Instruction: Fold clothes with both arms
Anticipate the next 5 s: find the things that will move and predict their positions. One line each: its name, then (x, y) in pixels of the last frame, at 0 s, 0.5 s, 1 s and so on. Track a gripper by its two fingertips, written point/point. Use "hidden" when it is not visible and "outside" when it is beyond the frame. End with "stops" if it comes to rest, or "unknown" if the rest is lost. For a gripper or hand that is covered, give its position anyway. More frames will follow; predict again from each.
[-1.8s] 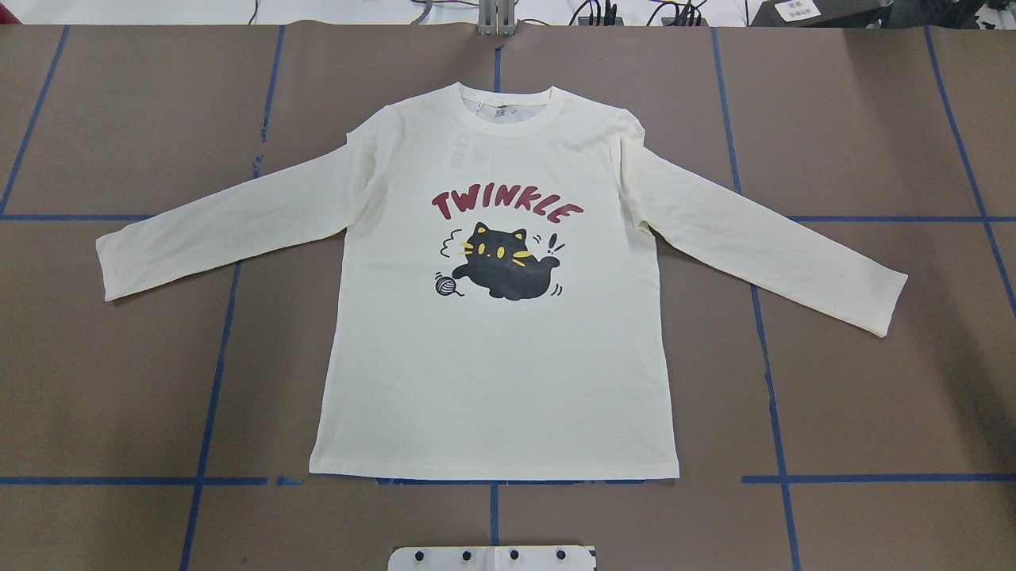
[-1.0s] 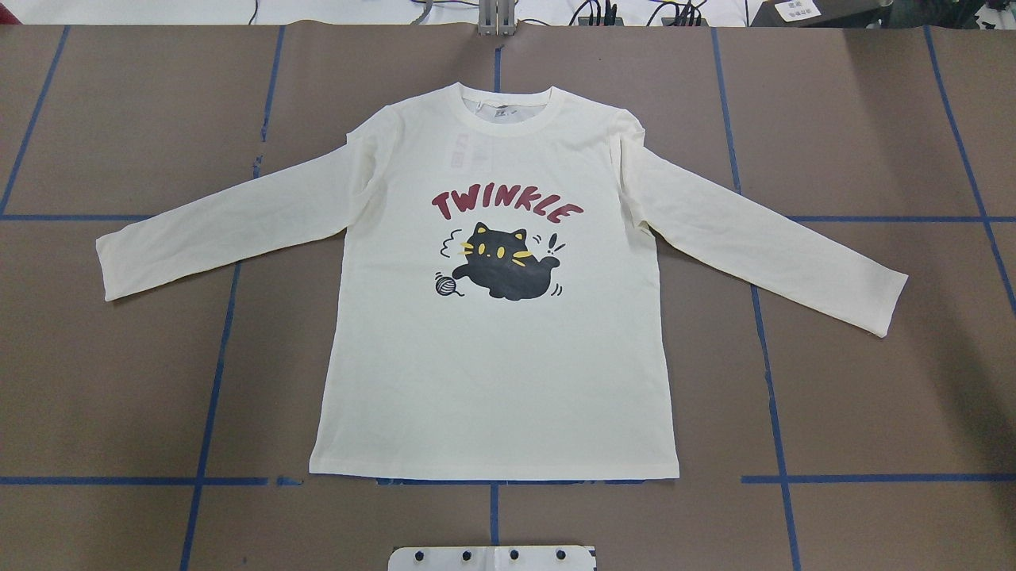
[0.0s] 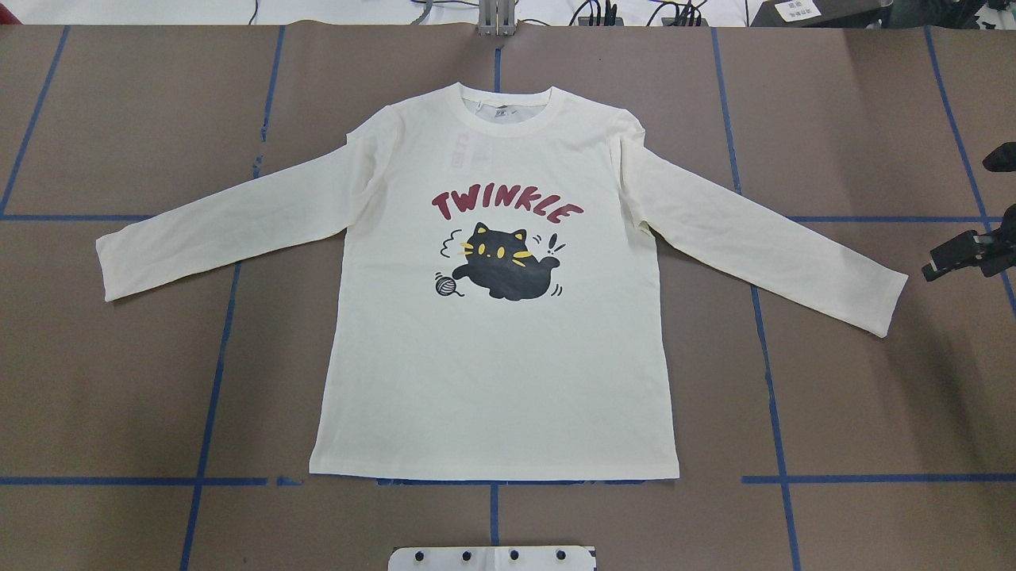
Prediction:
white long-sleeve shirt with cat print: (498, 281) (498, 281) (498, 281) (498, 281) (498, 281) (498, 281) (485, 281) (469, 282) stops
robot's right gripper: (929, 275)/(983, 271) (891, 268)/(938, 268) (886, 274)/(925, 274) (880, 274)/(914, 274) (896, 276)/(896, 276) (868, 257)/(868, 257) (729, 173)/(729, 174) (492, 124)/(493, 125) (362, 163)/(363, 164) (338, 182)/(349, 187) (355, 160)/(405, 188)

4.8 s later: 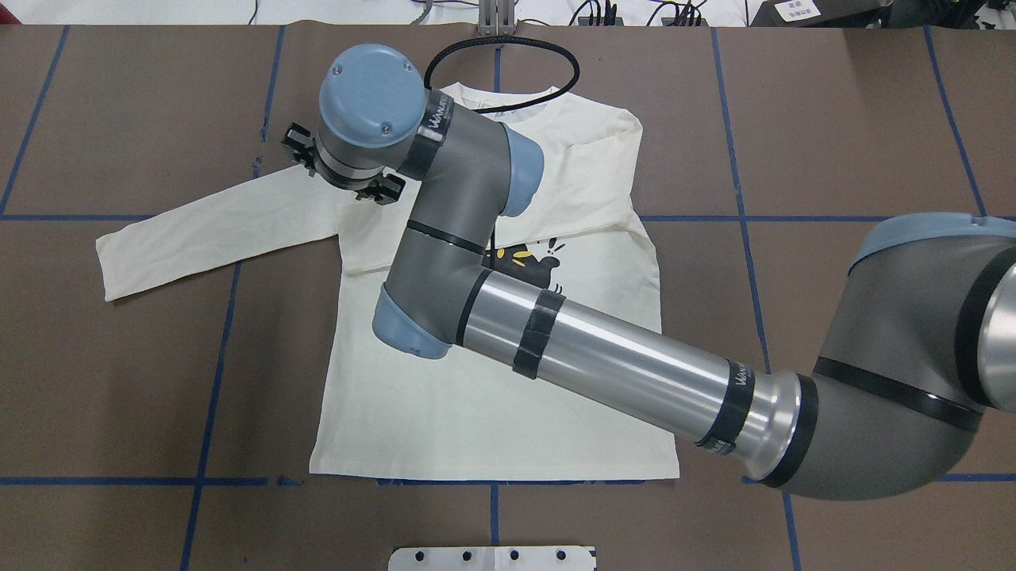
white long-sleeve shirt with cat print: (467, 284) (467, 284) (467, 284) (467, 284) (467, 284) (467, 284) (474, 285) (487, 286) (495, 289) stops
robot's left gripper: outside outside/(46, 254) (44, 224)/(94, 226) (70, 228)/(113, 231) (86, 240)/(121, 242) (105, 242)/(111, 242) (127, 237)/(127, 237) (295, 186)/(295, 186) (501, 125)/(501, 125) (594, 153)/(594, 153) (626, 175)/(626, 175)
robot's right gripper: (322, 173)/(359, 192) (472, 137)/(526, 171) (667, 139)/(719, 165) (751, 157)/(802, 178) (763, 164)/(814, 185) (766, 164)/(818, 185) (770, 165)/(822, 186) (777, 166)/(829, 188) (785, 173)/(837, 193) (793, 172)/(844, 193) (804, 178)/(855, 199)

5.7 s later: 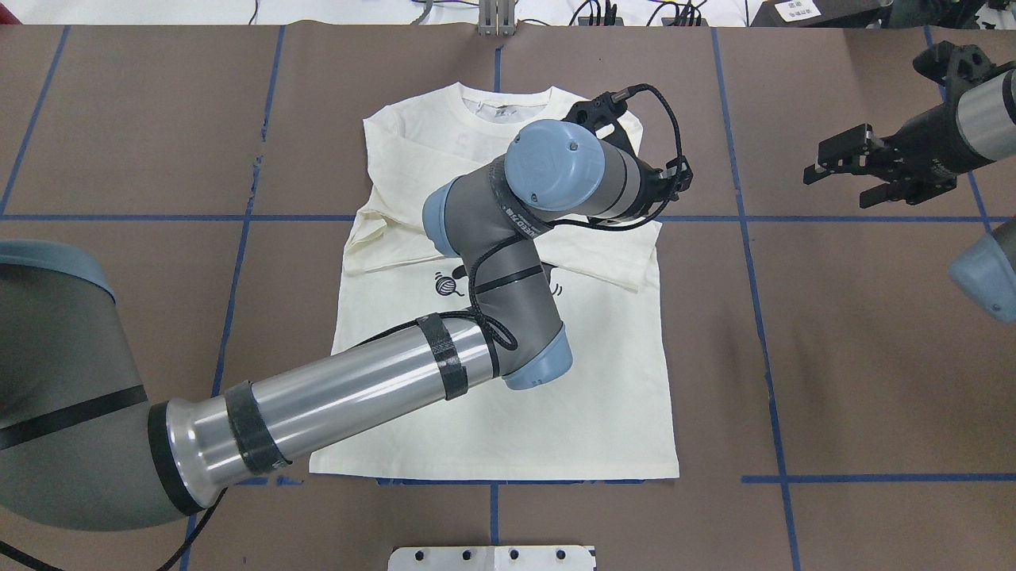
robot's left gripper: (650, 205)/(671, 195) (630, 193)/(674, 170) (516, 210)/(563, 195) (407, 240)/(453, 232) (394, 246)/(442, 238) (394, 241)/(442, 233) (394, 243)/(442, 236) (394, 245)/(442, 237) (383, 254)/(429, 244) (332, 340)/(373, 326) (308, 414)/(346, 399)
robot's right gripper: (805, 179)/(857, 200) (787, 188)/(839, 213) (706, 265)/(759, 296) (646, 369)/(697, 404) (650, 431)/(697, 471) (656, 447)/(700, 484) (653, 452)/(694, 485) (665, 462)/(677, 472) (670, 465)/(671, 466) (667, 461)/(668, 462) (666, 453)/(667, 454)

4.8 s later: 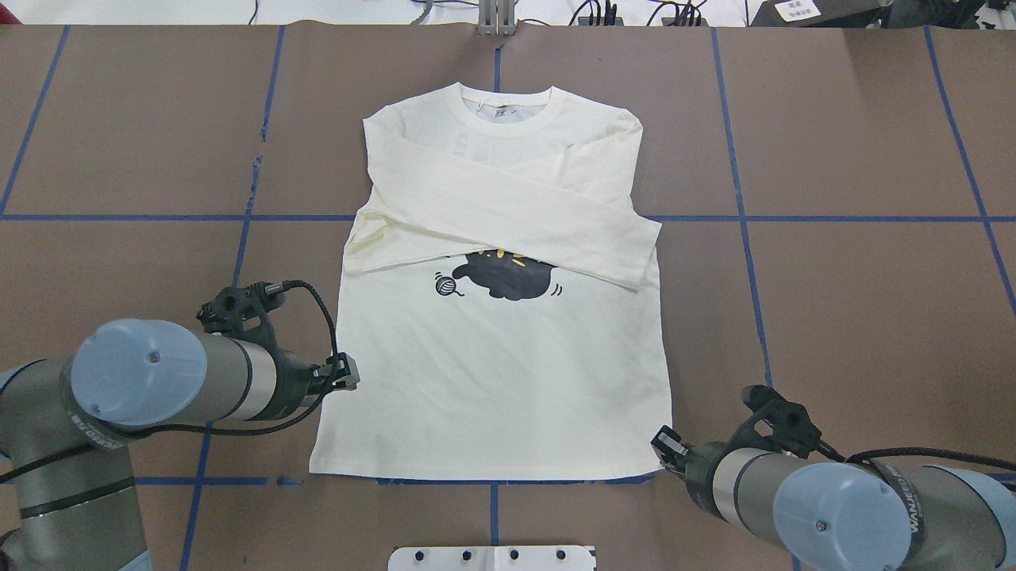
white long-sleeve shirt with cat print: (498, 292) (498, 292) (498, 292) (498, 292) (498, 292) (498, 292) (498, 292) (498, 292) (502, 293) (507, 313) (508, 294)
robot's left gripper: (315, 393)/(354, 378) (298, 427)/(335, 412) (295, 461)/(333, 448) (303, 481)/(338, 470) (306, 483)/(339, 473) (303, 473)/(335, 464) (304, 467)/(333, 459) (321, 466)/(334, 462) (345, 462)/(347, 461) (350, 480)/(352, 480) (358, 464)/(360, 463)
robot's right gripper: (666, 458)/(667, 459) (665, 451)/(666, 452) (666, 449)/(667, 450) (666, 448)/(667, 449) (667, 446)/(668, 446) (668, 442)/(669, 443) (669, 441)/(670, 442) (670, 439)/(671, 440) (675, 436)/(676, 437) (699, 463)/(700, 464) (703, 438)/(704, 438)

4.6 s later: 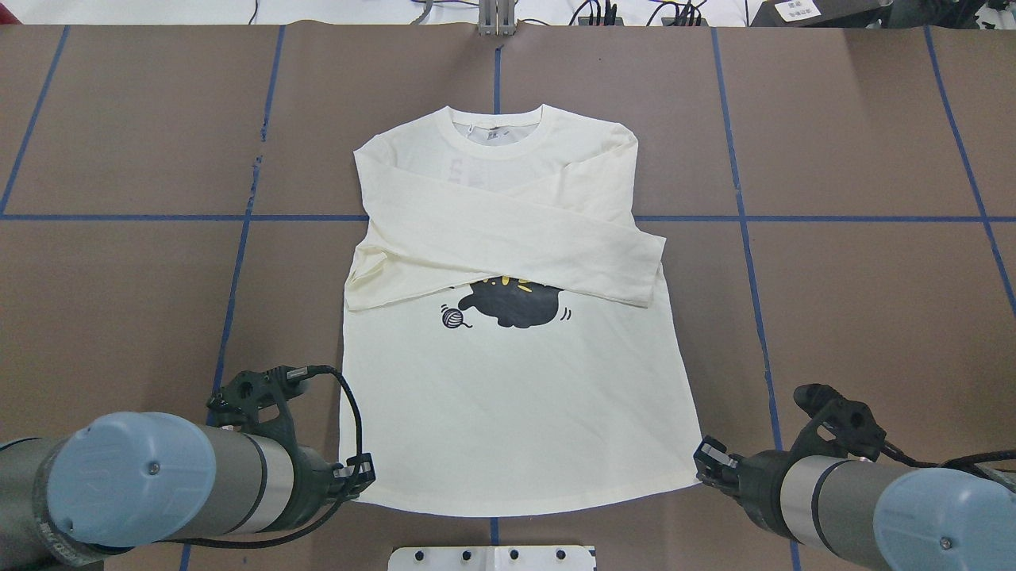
white long-sleeve shirt with cat print: (508, 320) (508, 283) (503, 244) (500, 226) (501, 215) stops
robot's left gripper: (352, 488)/(355, 487) (355, 421)/(358, 420) (339, 273)/(341, 272) (351, 209)/(353, 208) (360, 174)/(362, 174) (352, 162)/(354, 161) (352, 156)/(354, 155) (348, 154)/(363, 149) (328, 155)/(352, 146) stops
robot's right gripper: (702, 470)/(703, 470) (691, 405)/(693, 406) (655, 261)/(657, 262) (650, 162)/(651, 162) (645, 130)/(646, 131) (650, 130)/(651, 131) (651, 132)/(652, 133) (639, 125)/(647, 130) (622, 134)/(648, 150) (644, 216)/(678, 245) (655, 253)/(687, 284)

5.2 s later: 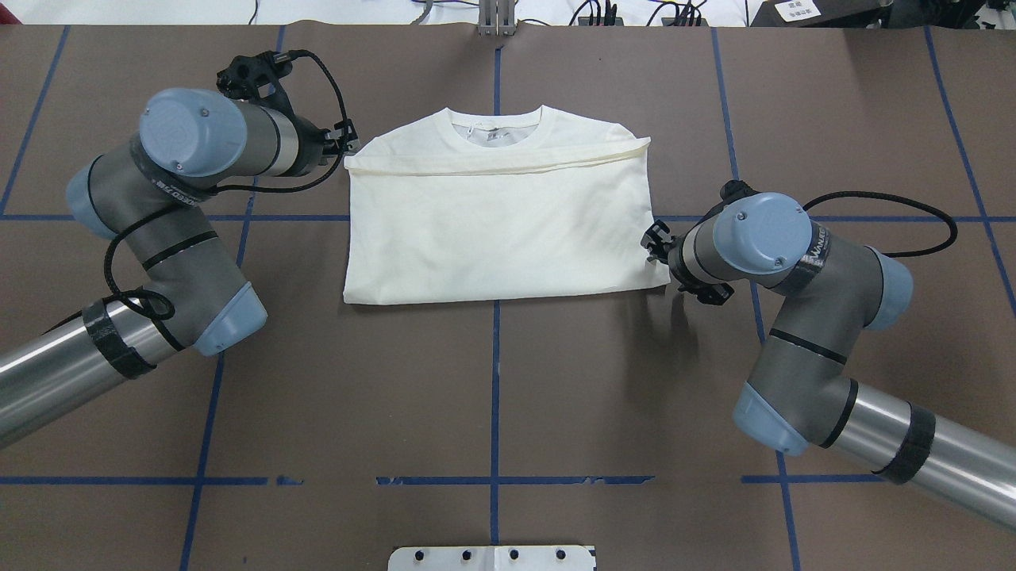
white long-sleeve shirt with cat print: (502, 209) (502, 209) (502, 209) (511, 216) (618, 329) (638, 364) (649, 389) (652, 397) (652, 397) (646, 394) (621, 382)
robot's left gripper: (326, 157)/(353, 147) (324, 159)/(351, 149) (325, 161)/(351, 151) (329, 162)/(356, 152) (368, 184)/(394, 173) (423, 253)/(451, 238) (439, 341)/(470, 321) (436, 385)/(469, 365) (442, 395)/(474, 377) (452, 383)/(479, 367) (456, 364)/(458, 362)
robot's right gripper: (652, 256)/(682, 285) (646, 258)/(668, 279) (653, 266)/(653, 267) (682, 299)/(683, 299) (742, 472)/(743, 472) outside (724, 488)/(788, 522) (697, 359)/(755, 395) (703, 336)/(760, 369) stops

